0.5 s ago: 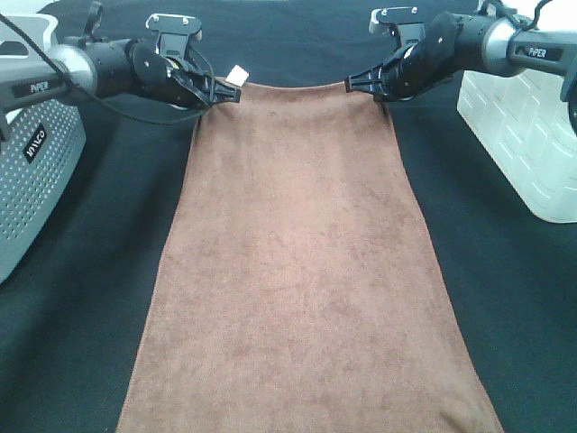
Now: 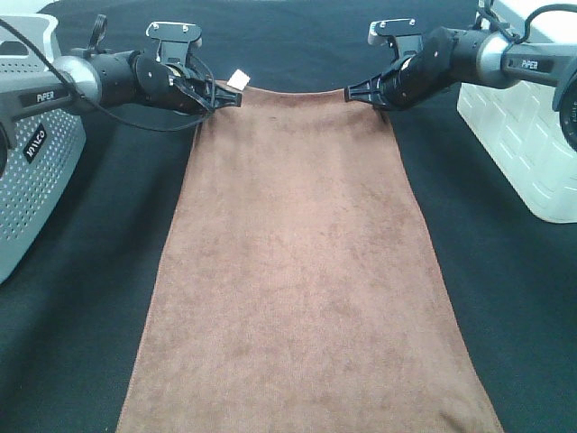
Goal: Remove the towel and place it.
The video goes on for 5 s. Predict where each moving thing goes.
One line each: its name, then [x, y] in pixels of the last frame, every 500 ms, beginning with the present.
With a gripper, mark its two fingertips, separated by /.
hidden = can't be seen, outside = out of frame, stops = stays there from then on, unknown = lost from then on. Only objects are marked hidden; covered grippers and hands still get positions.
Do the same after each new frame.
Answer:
right gripper: [345, 96]/[346, 91] [345, 94]/[347, 90] [345, 92]/[349, 91] [346, 94]/[358, 106] outside outside outside outside outside outside outside

